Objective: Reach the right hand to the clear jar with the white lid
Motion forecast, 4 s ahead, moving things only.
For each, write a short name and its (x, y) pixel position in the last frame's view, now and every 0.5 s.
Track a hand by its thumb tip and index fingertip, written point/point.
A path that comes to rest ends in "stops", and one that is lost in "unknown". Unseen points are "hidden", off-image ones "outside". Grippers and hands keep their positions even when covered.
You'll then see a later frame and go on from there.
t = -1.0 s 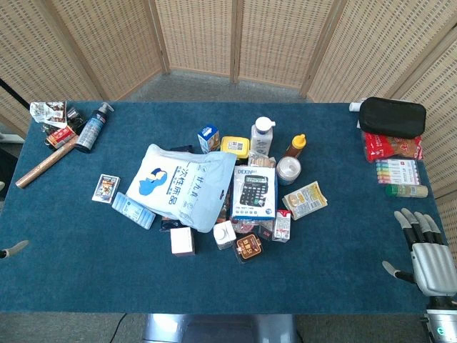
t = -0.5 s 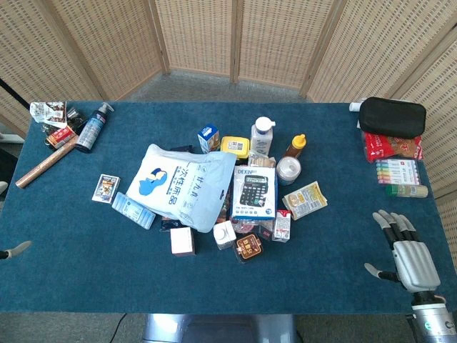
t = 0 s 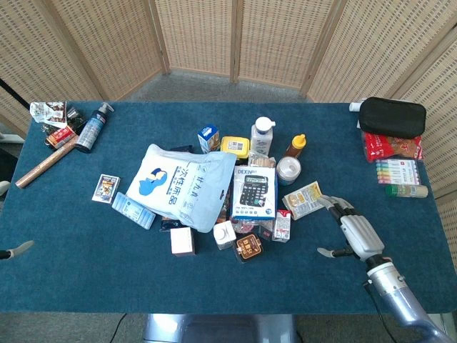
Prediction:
clear jar with white lid: (288, 171) (288, 171) (286, 169) (289, 169) (288, 171) (288, 171) (287, 170) (291, 178) (299, 172)
left robot hand: (34, 242)/(9, 184) (36, 242)/(14, 184) (36, 242)/(15, 184) (35, 242)/(15, 184) (39, 244)/(19, 185) (38, 243)/(18, 185) (36, 242)/(16, 184) (37, 242)/(17, 184) (39, 243)/(20, 184)
right robot hand: (318, 249)/(317, 199) (294, 227)/(296, 179) (271, 207)/(277, 163) (277, 202)/(284, 158) (289, 204)/(293, 156) (277, 195)/(285, 152) (275, 191)/(284, 150) (280, 187)/(287, 161) (289, 180)/(297, 154)

